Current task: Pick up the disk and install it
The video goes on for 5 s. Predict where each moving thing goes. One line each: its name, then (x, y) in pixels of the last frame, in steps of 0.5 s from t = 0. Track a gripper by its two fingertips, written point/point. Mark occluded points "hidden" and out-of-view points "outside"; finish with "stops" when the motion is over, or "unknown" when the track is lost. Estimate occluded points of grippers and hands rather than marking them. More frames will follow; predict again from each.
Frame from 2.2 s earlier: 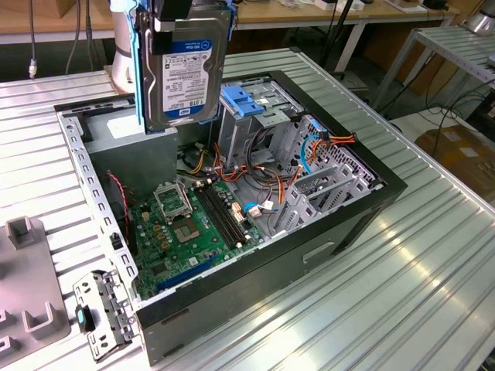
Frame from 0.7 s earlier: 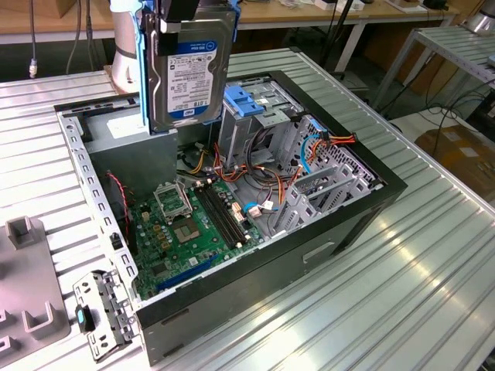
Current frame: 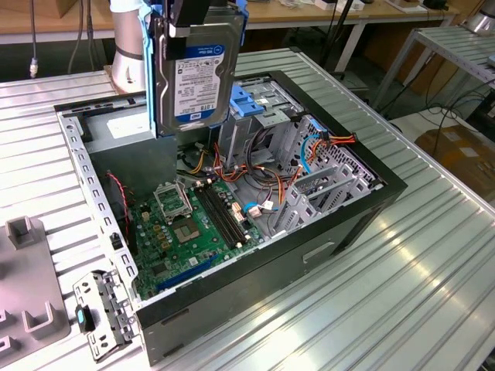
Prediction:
hard disk in blue caddy: (193, 73) (199, 77) (204, 80) (211, 82) (217, 84) (224, 86) (231, 87) (242, 85) (244, 84) (246, 86) (252, 92)
gripper: (166, 45)/(177, 58) (170, 49)/(181, 62) (175, 54)/(186, 67) (179, 58)/(190, 71) (184, 62)/(195, 75) (192, 64)/(203, 77) (207, 62)/(219, 75) (219, 61)/(232, 74) (221, 61)/(233, 74) (221, 61)/(234, 74) (227, 68)/(240, 81)

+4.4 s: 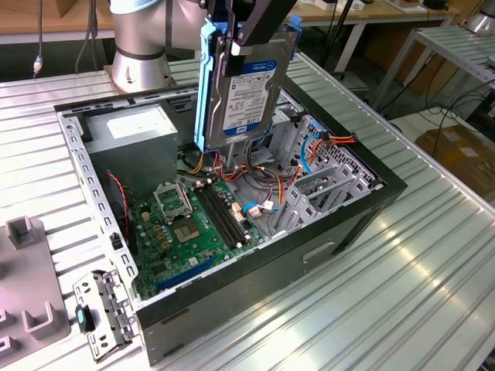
hard disk in blue caddy: (244, 84) (251, 90) (257, 97) (267, 100) (285, 98) (301, 97) (308, 100) (316, 107) (327, 117) (336, 119) (344, 118)
gripper: (221, 61)/(233, 74) (225, 66)/(238, 79) (233, 74)/(246, 88) (244, 77)/(258, 91) (266, 76)/(280, 89) (282, 74)/(296, 87) (288, 76)/(302, 88) (300, 86)/(315, 99) (312, 94)/(327, 108) (326, 96)/(342, 109) (337, 94)/(353, 107)

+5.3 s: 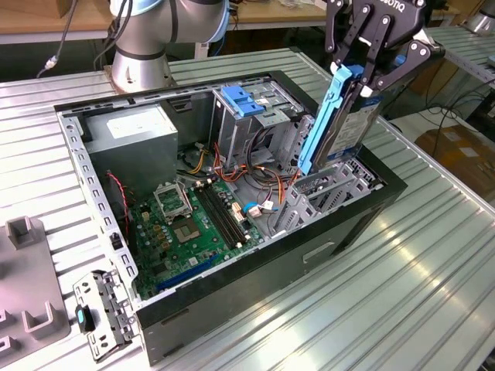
hard disk in blue caddy: (349, 118) (348, 124) (346, 129) (345, 133) (344, 136) (343, 139) (342, 141) (341, 142) (340, 144) (336, 150) (330, 163)
gripper: (337, 95)/(353, 107) (336, 99)/(351, 112) (336, 108)/(351, 121) (336, 112)/(351, 125) (336, 115)/(350, 128) (334, 118)/(349, 131) (333, 121)/(347, 134) (332, 122)/(346, 135) (331, 124)/(346, 137) (330, 126)/(344, 139) (328, 130)/(342, 143)

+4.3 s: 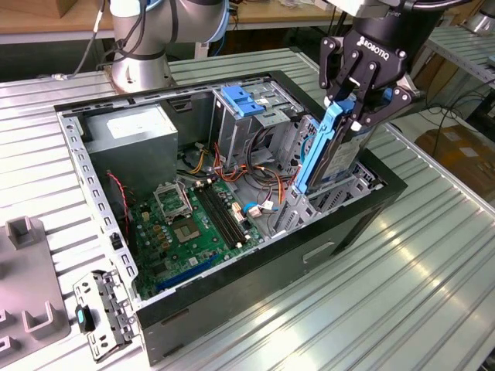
hard disk in blue caddy: (339, 145) (332, 158) (326, 171) (319, 183) (313, 196) (310, 201) stops
gripper: (331, 125)/(345, 138) (329, 128)/(343, 141) (328, 131)/(342, 143) (328, 131)/(342, 143) (326, 129)/(343, 145) (323, 135)/(340, 151) (325, 148)/(330, 153) (325, 155)/(325, 156) (322, 160)/(322, 160) stops

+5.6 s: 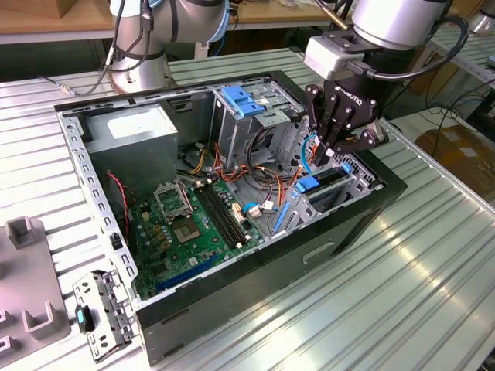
gripper: (322, 161)/(322, 161) (328, 159)/(329, 159) (332, 157)/(332, 157) (334, 154)/(335, 154) (342, 149)/(343, 149) (349, 145)/(349, 145) (352, 143)/(353, 143) stops

